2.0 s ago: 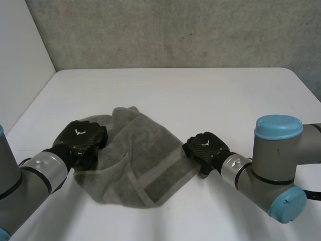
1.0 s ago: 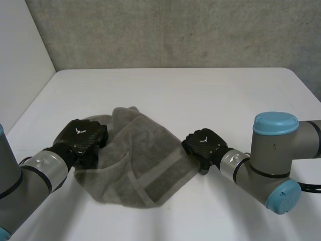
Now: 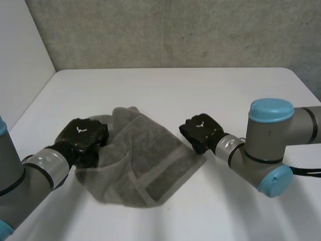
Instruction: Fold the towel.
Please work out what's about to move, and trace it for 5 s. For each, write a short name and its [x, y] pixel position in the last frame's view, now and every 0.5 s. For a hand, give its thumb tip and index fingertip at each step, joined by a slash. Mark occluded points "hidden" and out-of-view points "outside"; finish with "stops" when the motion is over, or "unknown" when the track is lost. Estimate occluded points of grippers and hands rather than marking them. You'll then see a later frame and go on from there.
gray towel: [130, 157] [131, 156] [131, 156] [131, 156] [131, 153] [167, 145] [174, 155] stops
left robot hand: [94, 166]/[103, 146] [97, 156]/[106, 138] [98, 157]/[106, 138] [98, 157]/[106, 139] [99, 157]/[106, 138] [134, 150]/[144, 127] [176, 145]/[184, 129] [186, 141]/[202, 93] [150, 183]/[162, 130] [123, 220]/[132, 177] [144, 201]/[152, 163]
right robot hand: [200, 152]/[189, 141] [207, 172]/[186, 145] [203, 166]/[188, 147] [196, 160]/[185, 147] [196, 152]/[185, 141] [230, 106]/[220, 96] [241, 111]/[233, 102] [241, 117]/[227, 87] [232, 152]/[208, 121] [220, 180]/[196, 159] [222, 155]/[207, 139]

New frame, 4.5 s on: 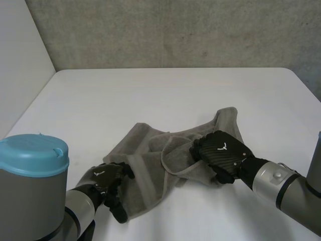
gray towel: [175, 158] [175, 157] [176, 154] [180, 151] [184, 149] [186, 147] [186, 146] [182, 151] [175, 157] [166, 111] [165, 113]
left robot hand: [123, 220]/[132, 177] [144, 201]/[152, 163] [177, 196]/[180, 159] [168, 187]/[170, 153] [167, 177]/[166, 145] [172, 164]/[171, 133] [177, 157]/[177, 132] [163, 157]/[167, 140] [129, 161]/[138, 146] [131, 116]/[140, 103] [140, 137]/[150, 124]
right robot hand: [220, 180]/[196, 159] [222, 155]/[207, 139] [229, 140]/[219, 125] [246, 126]/[236, 112] [258, 116]/[249, 100] [263, 110]/[253, 95] [264, 107]/[254, 92] [260, 115]/[250, 102] [225, 134]/[213, 124] [215, 104]/[205, 94] [219, 131]/[208, 118]

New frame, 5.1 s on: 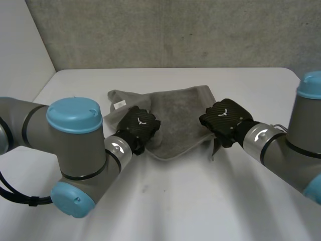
gray towel: [166, 119] [178, 145] [181, 146] [181, 146] [181, 146] [180, 141] [180, 134] [174, 81] [165, 89] [159, 118] [161, 149]
left robot hand: [142, 150]/[153, 137] [159, 217]/[177, 199] [122, 182]/[148, 140] [121, 175]/[140, 146] [119, 168]/[132, 151] [107, 150]/[117, 138] [90, 125]/[98, 114] [75, 62]/[82, 52] [78, 98]/[86, 88] [71, 141]/[81, 130] [49, 188]/[62, 174]
right robot hand: [222, 144]/[211, 131] [259, 156]/[246, 142] [262, 148]/[250, 135] [262, 149]/[251, 136] [263, 150]/[252, 138] [262, 135]/[252, 124] [259, 106]/[248, 97] [254, 63]/[244, 52] [242, 108]/[231, 96] [245, 143]/[234, 132] [281, 186]/[262, 171]

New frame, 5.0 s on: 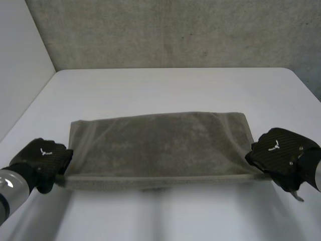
gray towel: [161, 149] [167, 149] [165, 141] [164, 138] [164, 139] [164, 139] [164, 139] [179, 139] [195, 141] [174, 144] [168, 148]
left robot hand: [49, 188]/[62, 174] [63, 155]/[75, 143] [83, 128]/[91, 118] [86, 119]/[96, 100] [82, 128]/[97, 93] [76, 158]/[93, 122] [74, 167]/[90, 131] [74, 167]/[90, 131] [73, 155]/[89, 116] [76, 150]/[92, 109] [92, 147]/[109, 104]
right robot hand: [281, 186]/[262, 171] [260, 143]/[246, 132] [232, 119]/[222, 111] [230, 113]/[215, 97] [239, 117]/[221, 91] [251, 147]/[238, 127] [258, 157]/[246, 144] [282, 150]/[270, 139] [256, 111]/[247, 99] [151, 141]/[137, 128] [153, 160]/[133, 140]

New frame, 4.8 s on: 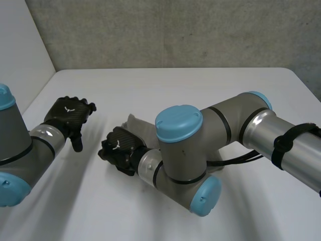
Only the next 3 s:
gray towel: [168, 147] [167, 148] [170, 146] [174, 144] [161, 147] [155, 149] [155, 150]
left robot hand: [78, 150]/[94, 108] [112, 142]/[130, 98] [120, 151]/[137, 107] [127, 159]/[143, 115] [121, 148]/[134, 101] [129, 142]/[140, 93] [140, 142]/[151, 94]
right robot hand: [123, 171]/[106, 158] [199, 144]/[172, 112] [214, 150]/[194, 125] [229, 156]/[215, 138] [166, 173]/[149, 157] [168, 169]/[148, 141] [204, 159]/[183, 115]

